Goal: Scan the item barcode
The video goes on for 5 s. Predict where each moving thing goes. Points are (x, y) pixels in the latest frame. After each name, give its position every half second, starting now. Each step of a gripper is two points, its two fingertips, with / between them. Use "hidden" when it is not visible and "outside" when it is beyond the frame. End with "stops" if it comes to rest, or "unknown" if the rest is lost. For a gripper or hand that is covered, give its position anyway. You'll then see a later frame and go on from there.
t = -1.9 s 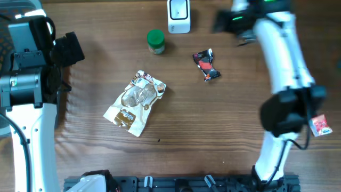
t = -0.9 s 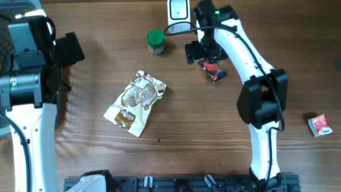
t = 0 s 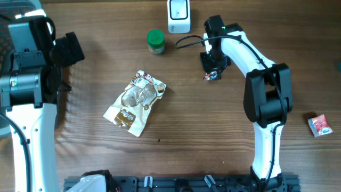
black and red snack packet: (212, 68) (212, 66) (189, 75) (200, 87) (207, 99) (199, 95) (196, 89) (193, 78) (174, 32) (170, 27) (164, 20)
robot's right gripper: (207, 70)/(213, 69) (209, 68)/(211, 68) (187, 75)/(188, 76) (197, 83)/(198, 84) (199, 97)/(199, 97) (194, 86)/(194, 87) (188, 75)/(188, 76) (191, 72)/(191, 73) (176, 32)/(176, 32) (167, 24)/(167, 24) (167, 19)/(167, 19)

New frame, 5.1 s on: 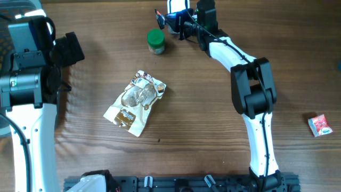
black and red snack packet: (163, 19) (160, 11) hidden (334, 111) hidden (337, 112) stops
small jar with green lid: (156, 42) (156, 42) (156, 42) (156, 42) (156, 42) (156, 42) (156, 42) (156, 42) hidden hidden (149, 19)
robot's right gripper: (166, 18)/(166, 18) (187, 21)/(187, 21) (303, 76)/(303, 76) (335, 99)/(338, 115) (248, 42)/(262, 66) (159, 40)/(177, 55) (146, 33)/(165, 45) (146, 37)/(169, 37) (142, 48)/(162, 42) (151, 45)/(164, 41) (162, 66)/(184, 64)

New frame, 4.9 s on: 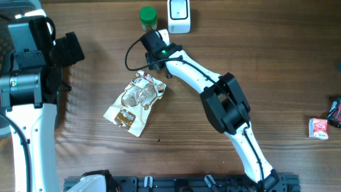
robot's left gripper: (35, 51)/(70, 42) (35, 51)/(70, 42) (46, 46)/(81, 38) (101, 51)/(132, 54) (127, 65)/(157, 69) (120, 25)/(146, 25) (130, 26)/(152, 28) (134, 17)/(156, 21) (136, 18)/(158, 22) (138, 17)/(158, 20) (141, 17)/(155, 20)
robot's right gripper: (155, 59)/(177, 54) (186, 74)/(209, 78) (227, 60)/(262, 75) (262, 85)/(296, 103) (251, 73)/(286, 91) (243, 69)/(278, 85) (241, 64)/(275, 81) (239, 62)/(273, 79) (235, 55)/(268, 73) (229, 51)/(262, 68) (228, 51)/(261, 68)

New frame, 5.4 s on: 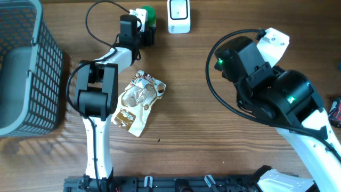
small jar with green lid: (148, 19) (148, 19) (147, 19) (147, 19) (153, 39) (175, 68) (189, 89) (191, 93) stops
robot's left gripper: (141, 27)/(155, 29) (137, 11)/(158, 15) (141, 10)/(155, 13) (141, 13)/(154, 15) (142, 28)/(154, 29) (168, 64)/(178, 69) (181, 82)/(196, 99) (175, 54)/(196, 77) (153, 58)/(183, 53) (144, 89)/(171, 74) (106, 64)/(135, 49)
robot's right gripper: (231, 51)/(263, 67) (230, 51)/(263, 67) (230, 51)/(263, 67) (231, 52)/(264, 68) (231, 52)/(264, 68) (231, 52)/(264, 68) (232, 52)/(266, 66) (282, 58)/(311, 83) (293, 75)/(316, 106) (275, 78)/(297, 107) (226, 57)/(254, 72)

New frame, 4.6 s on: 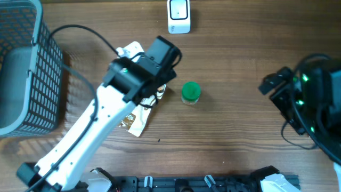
small jar with green lid: (191, 93) (191, 93) (191, 93) (191, 93) (190, 93) (188, 92) (187, 92) (188, 92) (188, 90) (195, 109) (202, 123)
robot's left gripper: (135, 85)/(161, 68) (98, 62)/(129, 49) (86, 62)/(120, 51) (86, 63)/(120, 54) stops
robot's right gripper: (263, 78)/(287, 105) (211, 55)/(240, 64) (178, 91)/(198, 76) (184, 100)/(199, 82) (187, 102)/(197, 91) (184, 95)/(200, 101) (182, 83)/(199, 102) (173, 85)/(196, 72) (171, 96)/(182, 78) (180, 101)/(195, 84) (190, 93)/(219, 93)

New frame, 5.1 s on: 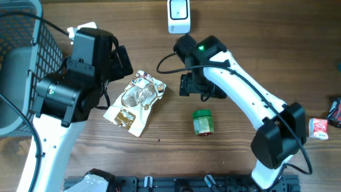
small jar with green lid: (203, 123) (203, 127) (203, 130) (203, 129) (202, 129) (202, 129) (202, 130) hidden hidden (199, 97) (197, 99)
robot's right gripper: (190, 95)/(217, 97) (186, 123)/(211, 122) (186, 124)/(211, 122) (180, 102)/(207, 108) (186, 113)/(207, 128) (195, 124)/(216, 137) (193, 120)/(212, 131) (189, 93)/(210, 99) (183, 102)/(207, 109) (176, 107)/(200, 116) (191, 78)/(214, 89)

